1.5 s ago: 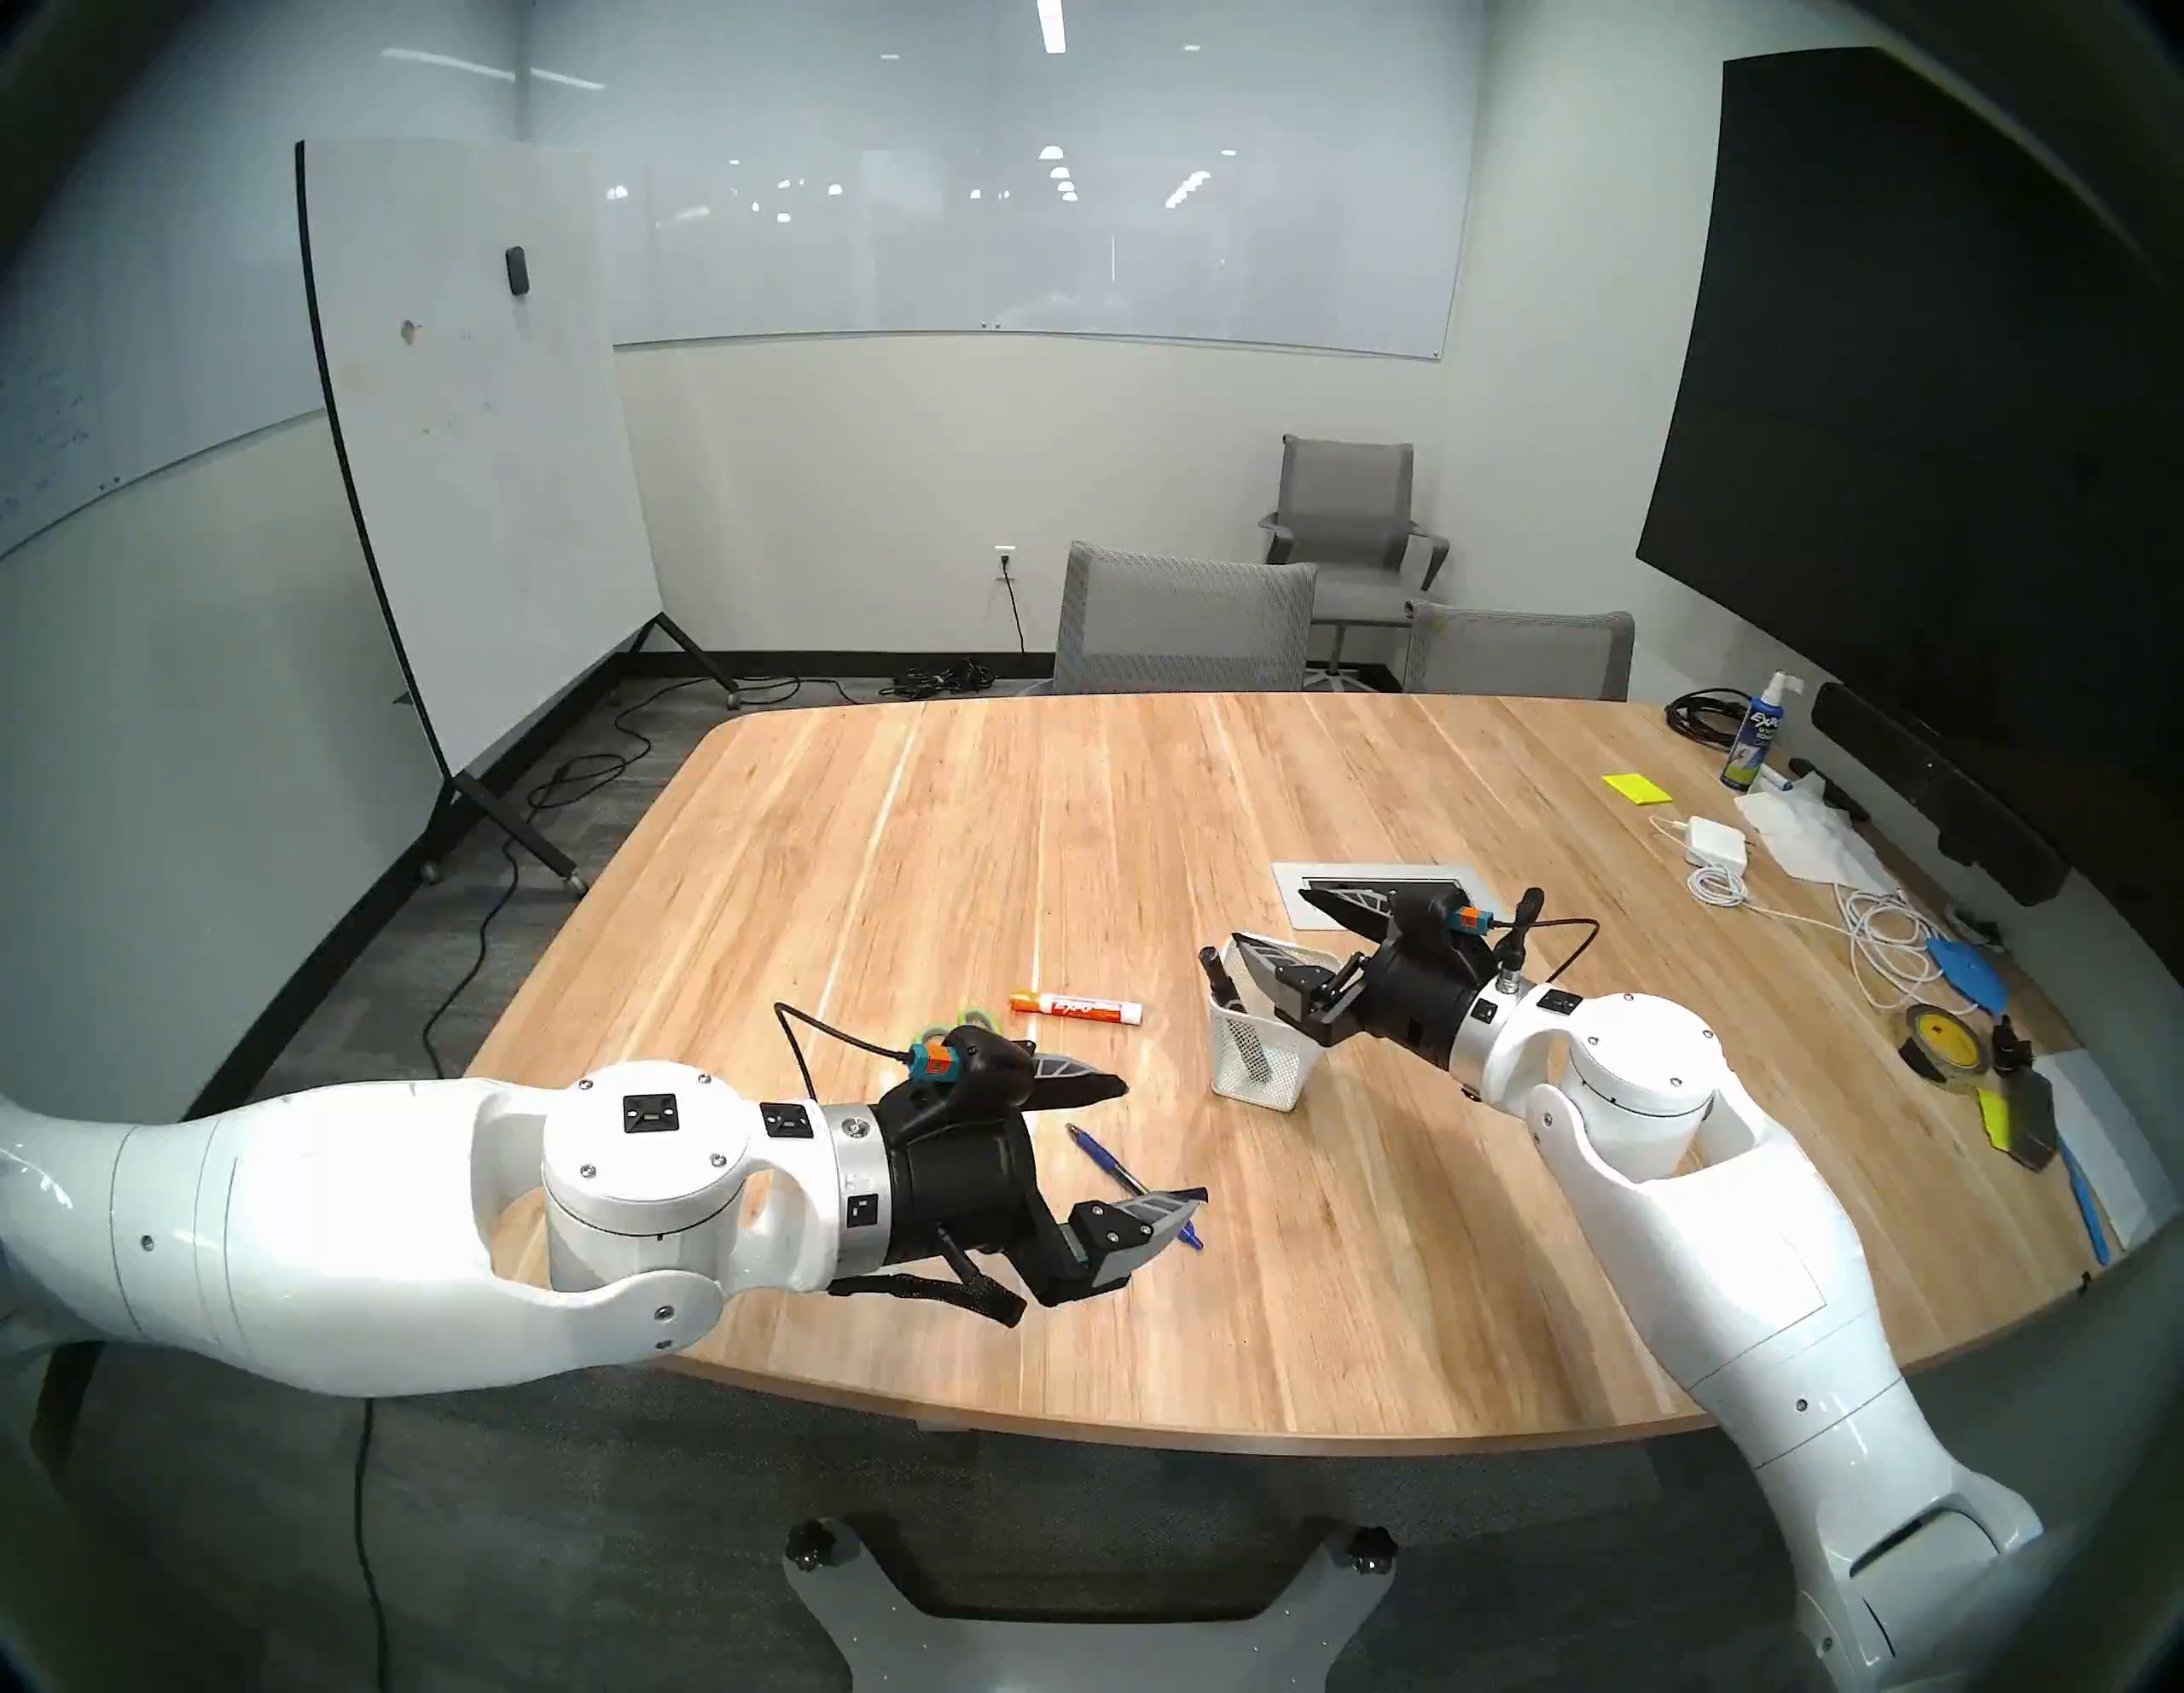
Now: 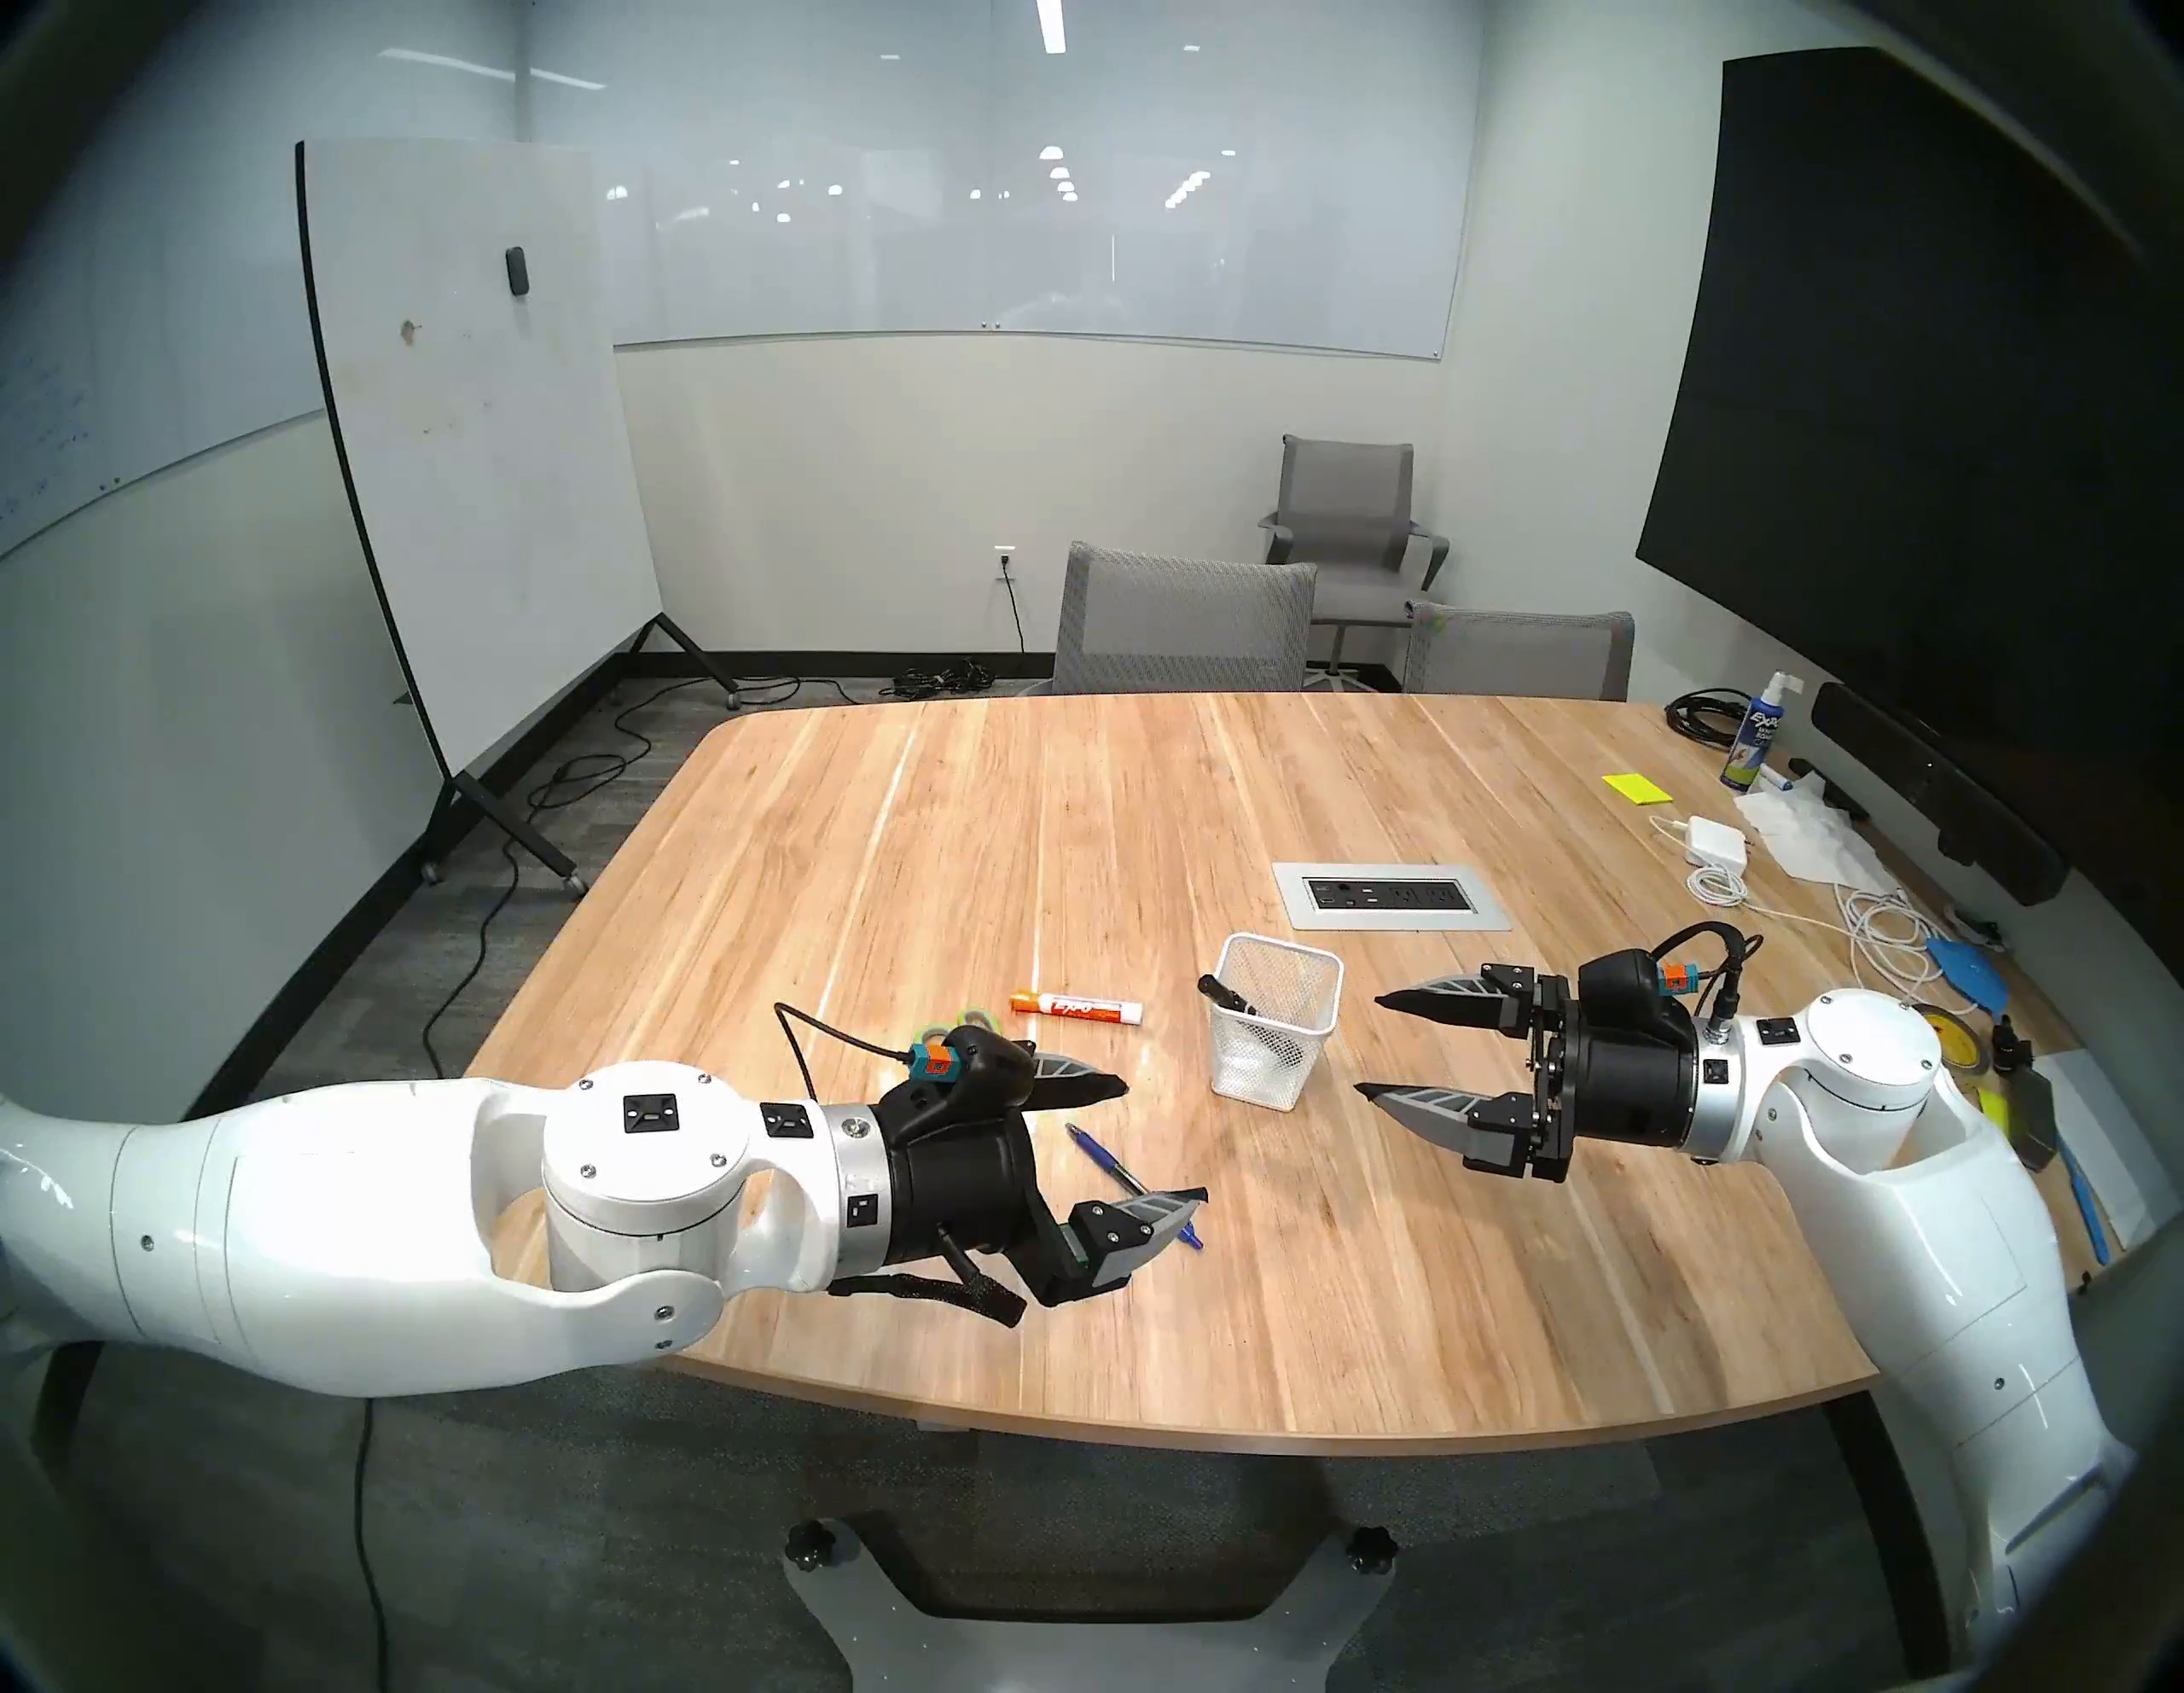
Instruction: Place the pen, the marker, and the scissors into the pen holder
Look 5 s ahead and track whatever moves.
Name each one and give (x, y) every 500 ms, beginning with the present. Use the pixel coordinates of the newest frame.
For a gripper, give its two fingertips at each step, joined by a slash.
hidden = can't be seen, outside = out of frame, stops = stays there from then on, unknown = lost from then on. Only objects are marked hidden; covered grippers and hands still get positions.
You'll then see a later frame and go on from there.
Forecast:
robot's right gripper: (1384, 1008)/(1368, 1087) (1372, 1057)/(1364, 1143) (1339, 1116)/(1335, 1210) (1309, 1168)/(1306, 1271) (1274, 1200)/(1270, 1306) (1219, 1224)/(1208, 1330) (1194, 1215)/(1176, 1317) (1178, 1207)/(1152, 1301) (1169, 1188)/(1137, 1275) (1152, 1183)/(1123, 1250) (1149, 1185)/(1123, 1242)

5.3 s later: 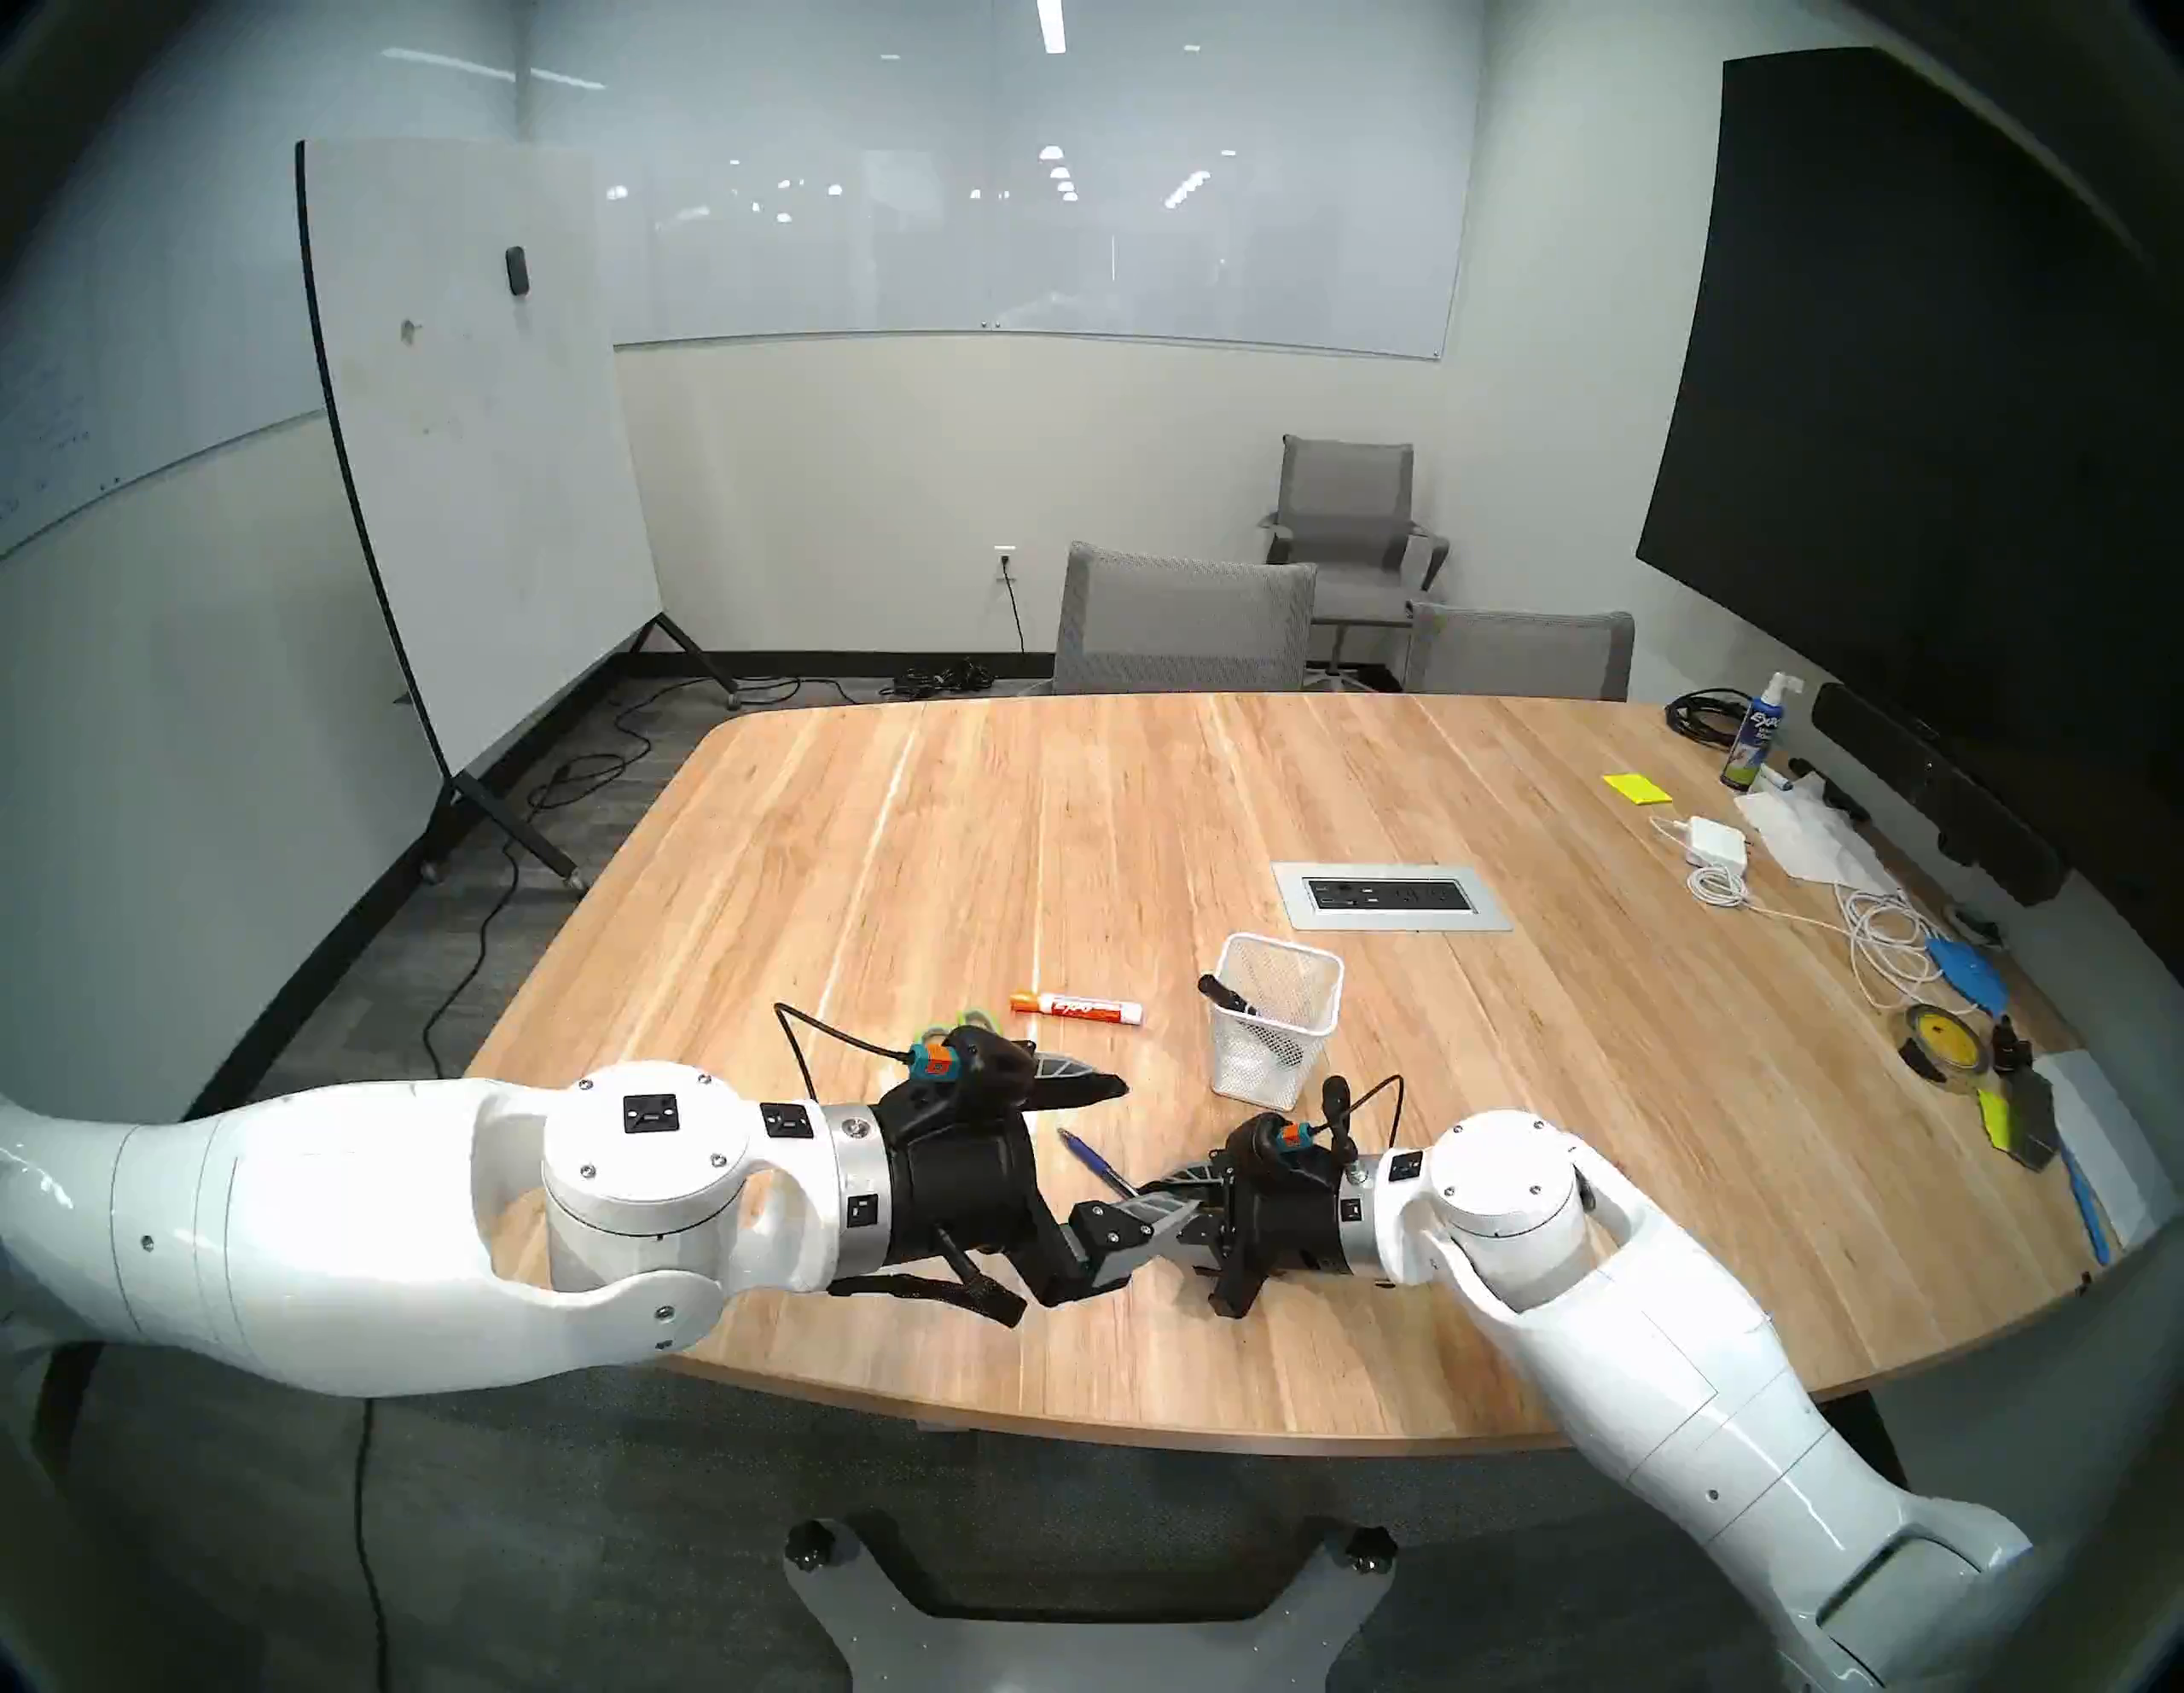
blue pen: (1126, 1188) (1123, 1188) (1163, 1164) (1213, 1135) (1263, 1105) (1296, 1083) (1325, 1062) (1336, 1050) (1341, 1041) stops
robot's left gripper: (1129, 1087)/(1202, 1185) (1129, 1087)/(1202, 1185) (1129, 1087)/(1202, 1185) (1129, 1087)/(1202, 1185) (1129, 1087)/(1202, 1185) (1129, 1087)/(1202, 1185) (1129, 1079)/(1201, 1175) (1135, 1043)/(1204, 1131) (1162, 1005)/(1235, 1088) (1166, 986)/(1245, 1064) (1153, 969)/(1234, 1045)
robot's right gripper: (1151, 1180)/(1126, 1233) (1150, 1186)/(1135, 1217) (1178, 1191)/(1176, 1197) (1249, 1151)/(1246, 1156) (1286, 1120)/(1285, 1123) (1331, 1086)/(1330, 1088) (1350, 1075)/(1349, 1078) (1357, 1064)/(1356, 1066) (1358, 1057)/(1358, 1060) stops

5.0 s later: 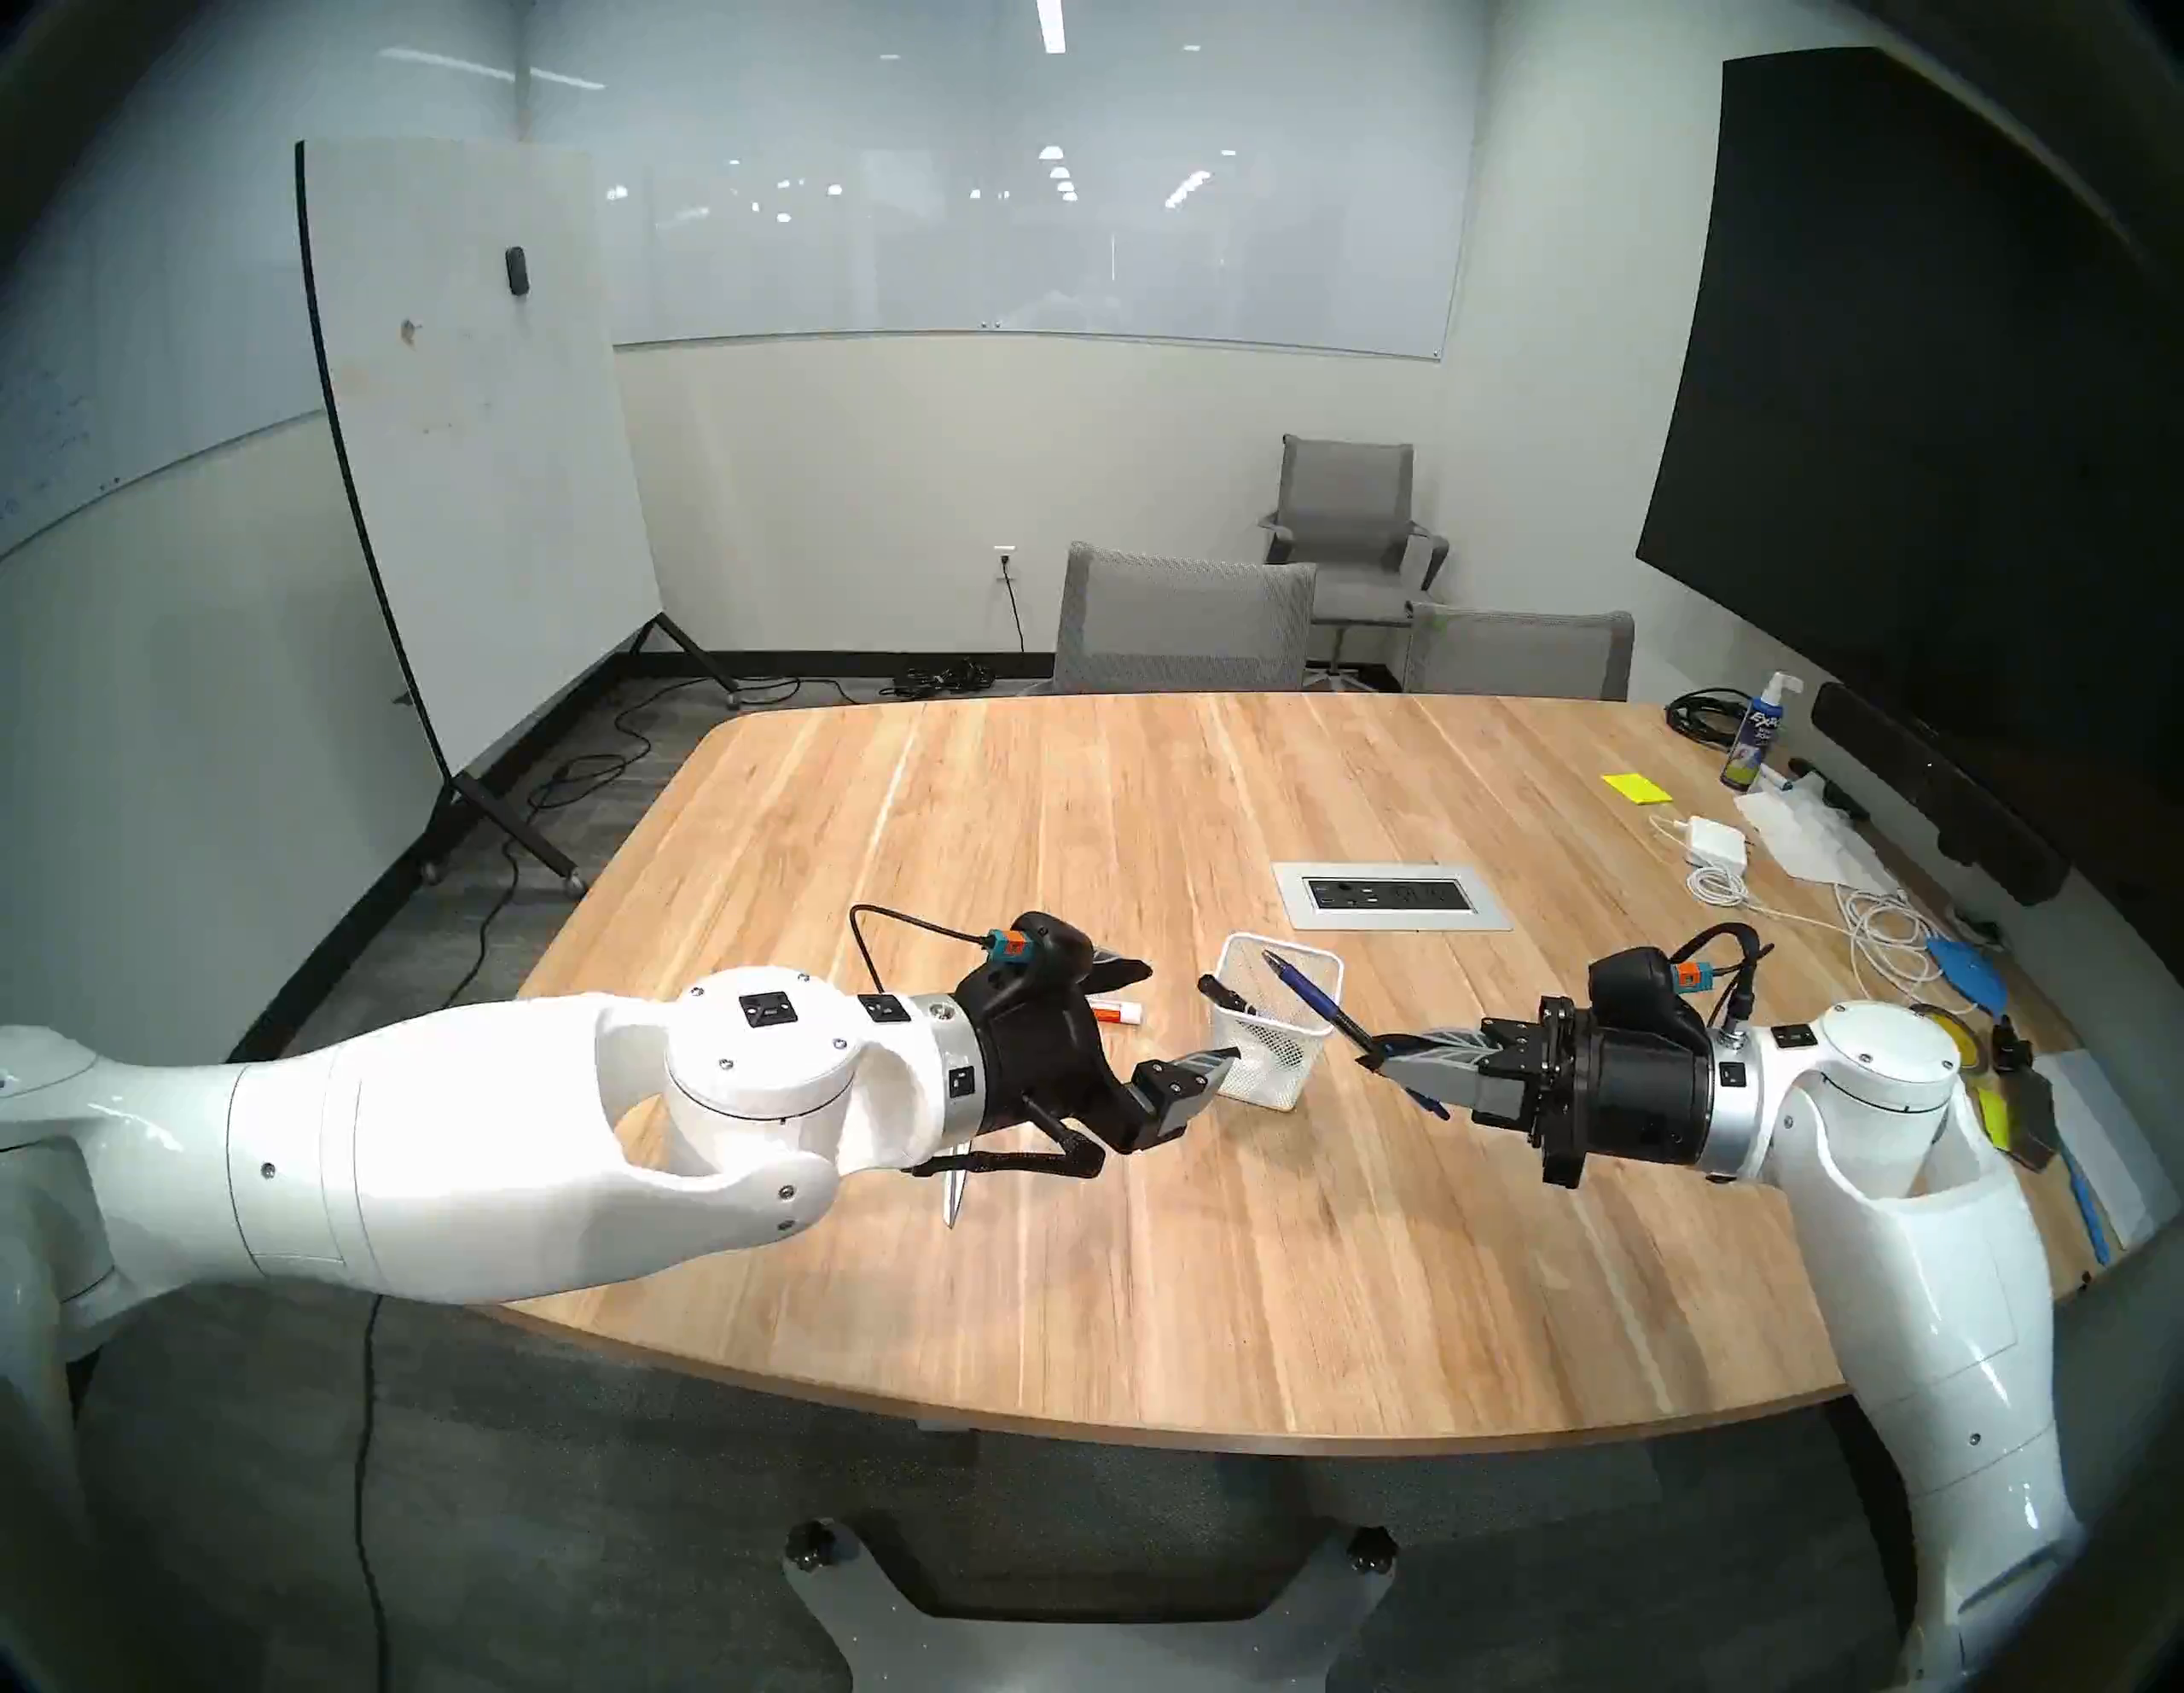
blue pen: (1355, 1034) (1344, 1055) (1319, 1073) (1291, 1100) (1272, 1124) (1269, 1120) (1275, 1105) (1276, 1097) (1280, 1081) (1291, 1046) (1273, 1017)
robot's left gripper: (1153, 969)/(1234, 1045) (1135, 953)/(1219, 1020) (1137, 942)/(1222, 1006) (1144, 940)/(1230, 1004) (1156, 920)/(1243, 986) (1179, 908)/(1268, 977) (1199, 906)/(1290, 977) (1214, 907)/(1306, 979) (1192, 909)/(1283, 980) (1186, 978)/(1267, 1066) (1199, 1034)/(1266, 1143)
robot's right gripper: (1375, 1054)/(1375, 1057) (1366, 1075)/(1365, 1078) (1342, 1093)/(1342, 1096) (1309, 1122)/(1308, 1125) (1277, 1156)/(1276, 1160) (1270, 1147)/(1269, 1150) (1273, 1130)/(1272, 1133) (1267, 1124)/(1266, 1127) (1272, 1111)/(1271, 1114) (1292, 1075)/(1290, 1078) (1269, 1048)/(1267, 1051)

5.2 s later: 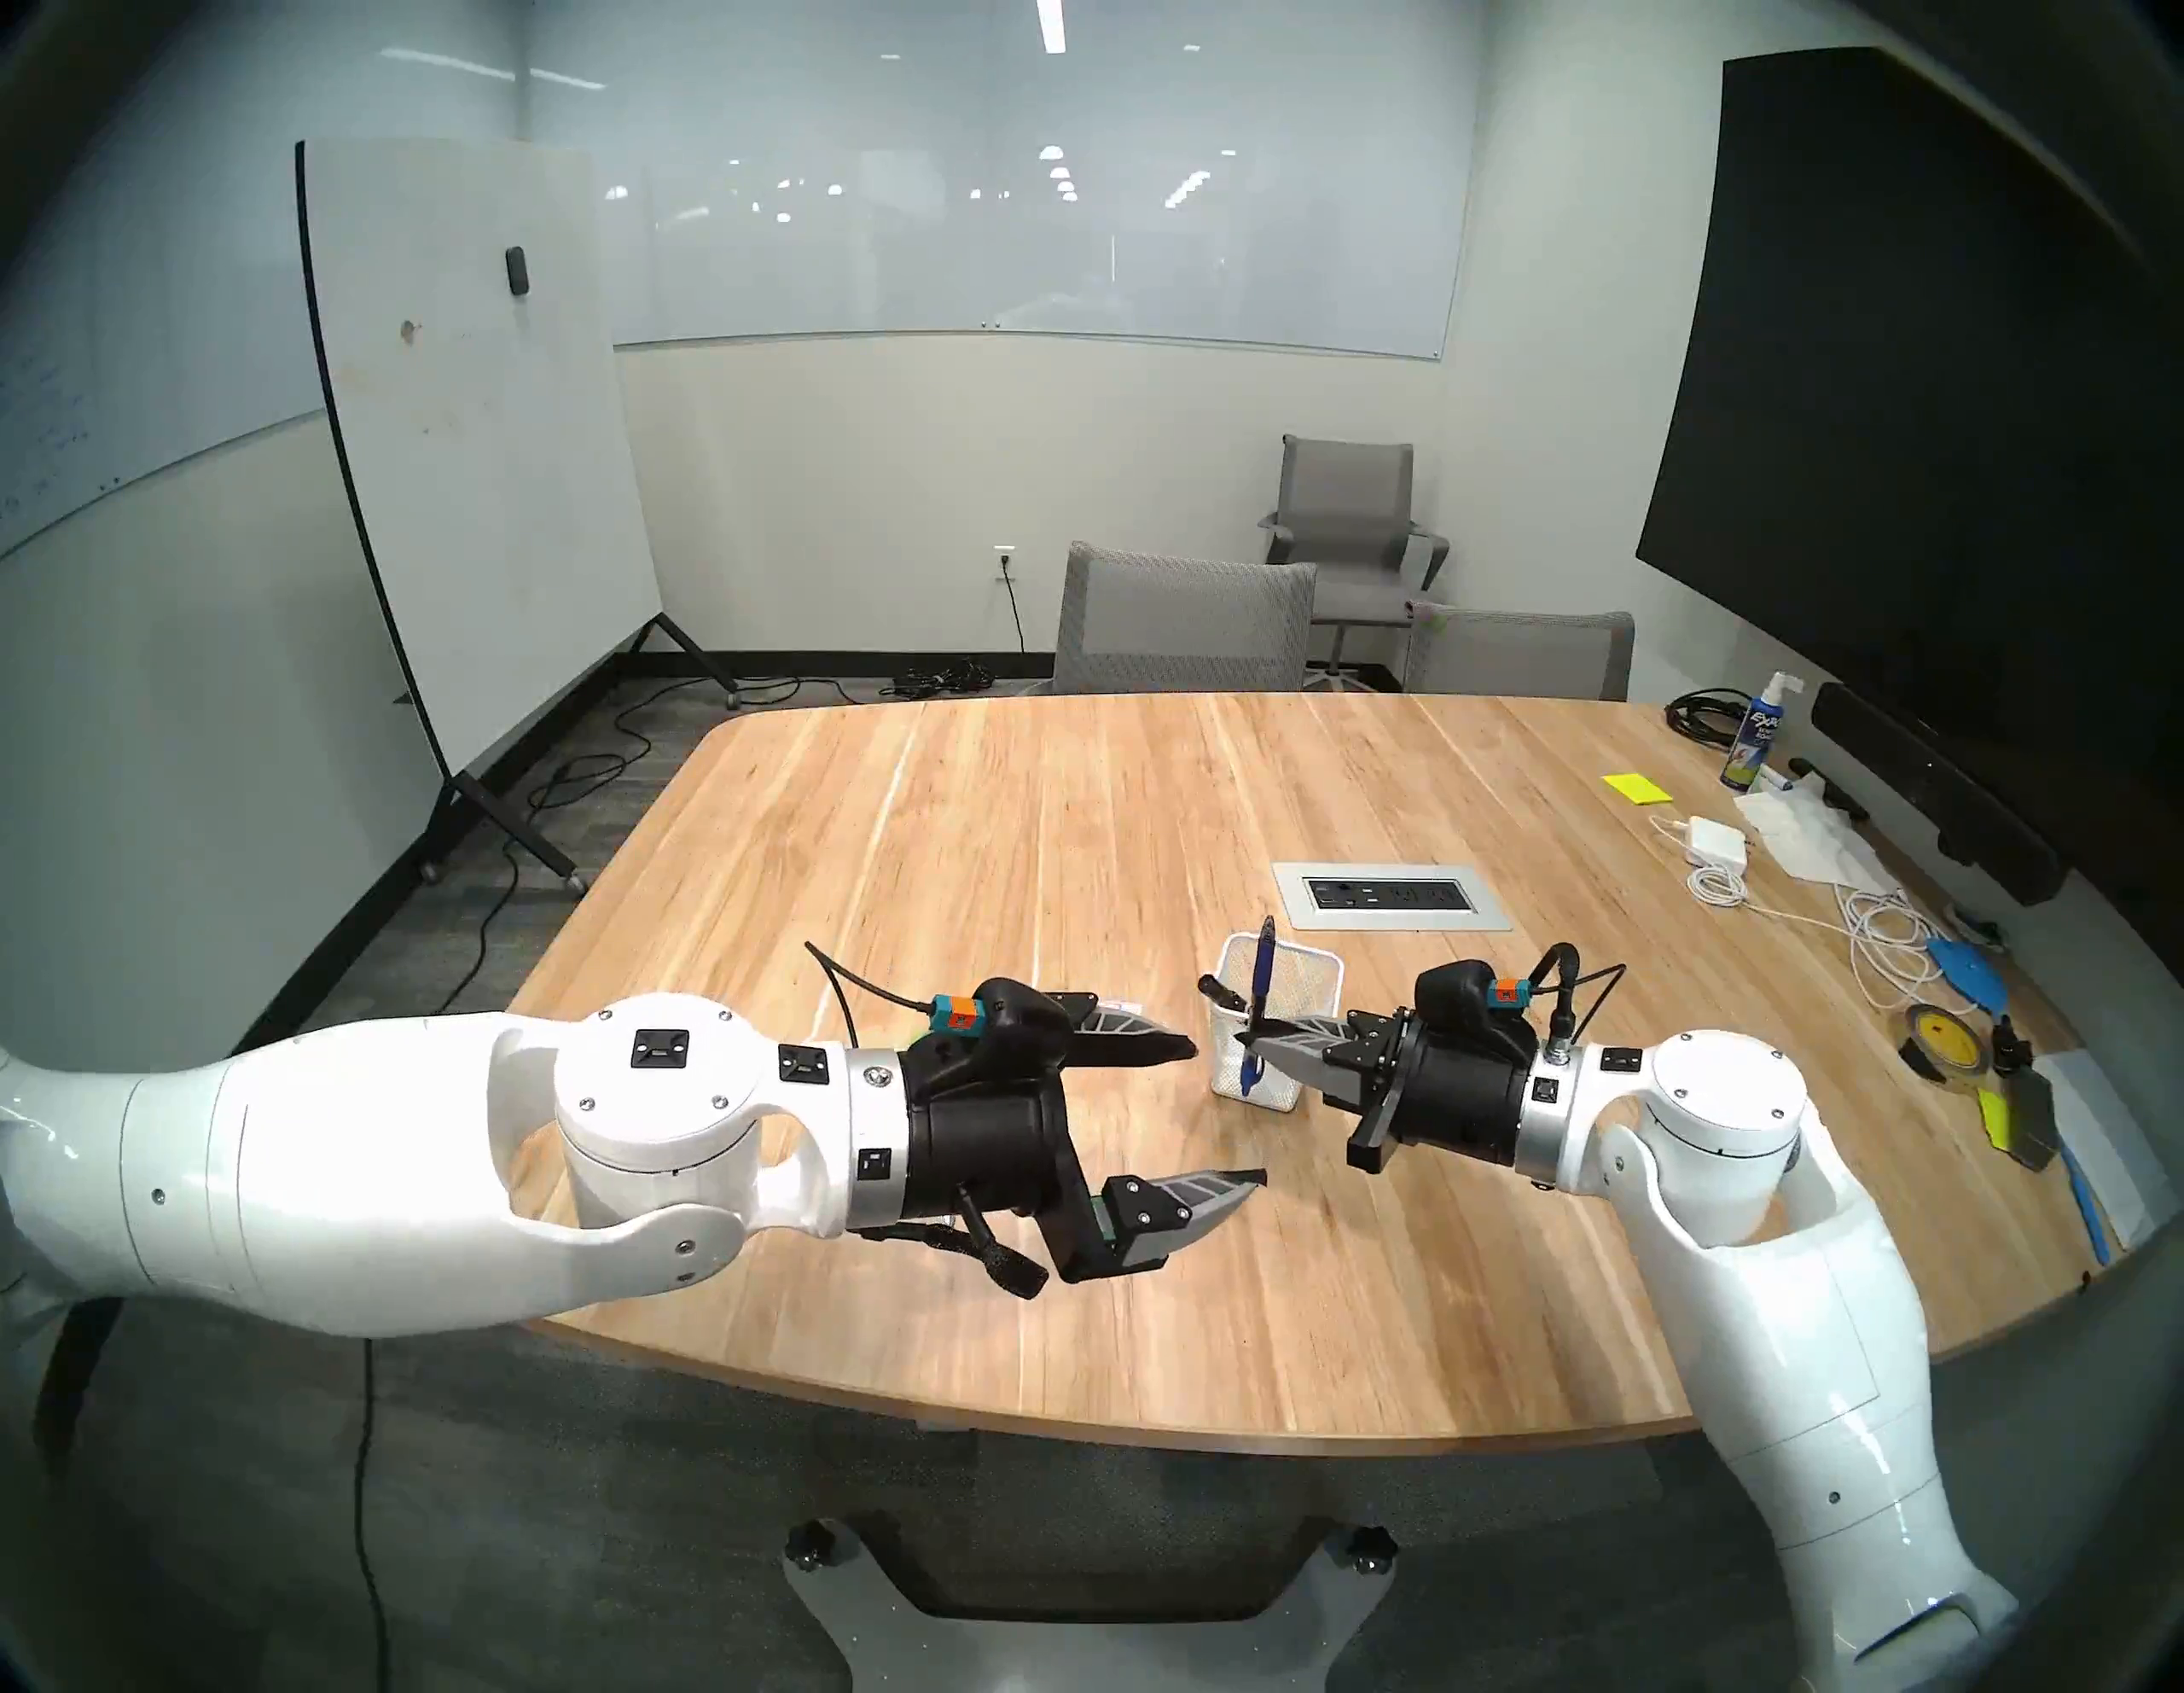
blue pen: (1259, 1003) (1252, 969) (1276, 935) (1265, 932) (1260, 936) (1256, 942) (1259, 956) (1263, 962) (1274, 989) (1283, 1011) (1283, 1012)
robot's left gripper: (1198, 1049)/(1261, 1165) (1191, 1090)/(1246, 1217) stops
robot's right gripper: (1255, 1035)/(1253, 1037) (1251, 995)/(1250, 998) (1275, 961)/(1273, 963) (1269, 950)/(1266, 952) (1256, 962)/(1253, 964) (1257, 959)/(1255, 960) (1261, 975)/(1259, 977) (1271, 976)/(1255, 988) (1294, 952)/(1239, 992) (1282, 944)/(1255, 964) (1313, 955)/(1284, 981)

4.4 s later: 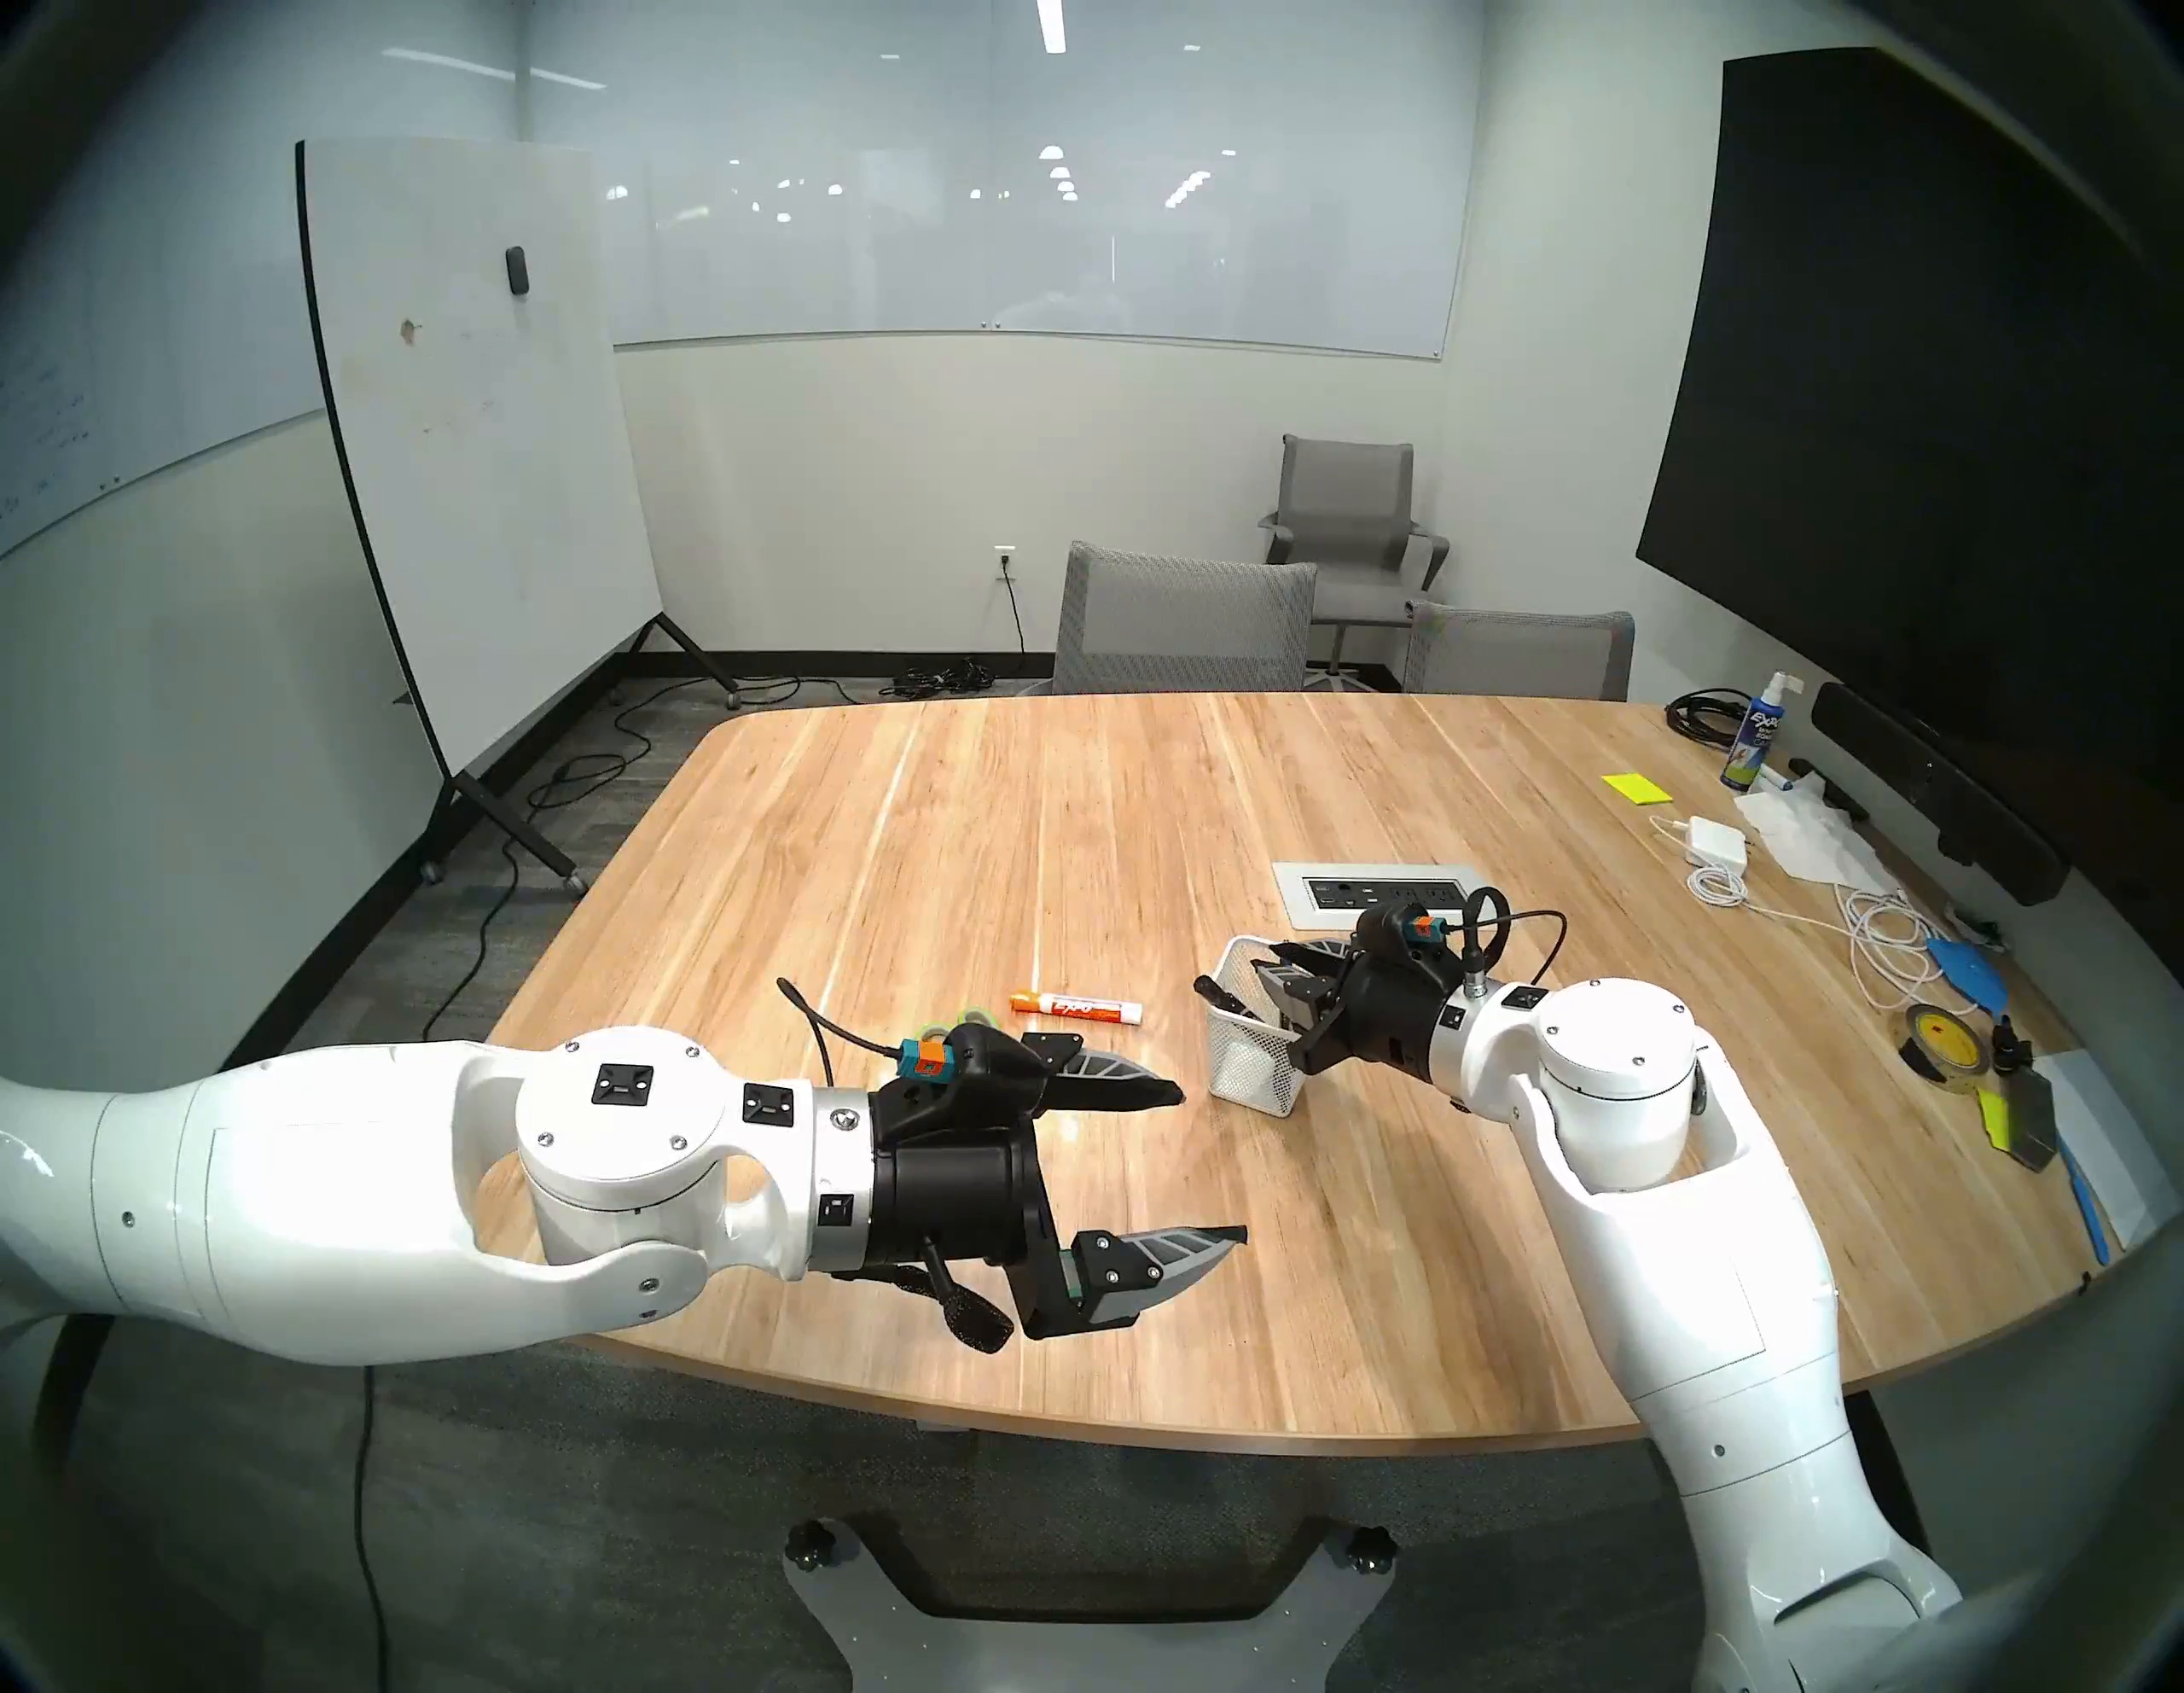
robot's right gripper: (1281, 948)/(1253, 968) (1303, 947)/(1273, 972) (1347, 1010)/(1317, 1058) (1355, 1070)/(1331, 1130) (1349, 1065)/(1318, 1145) (1355, 1051)/(1323, 1131) stops

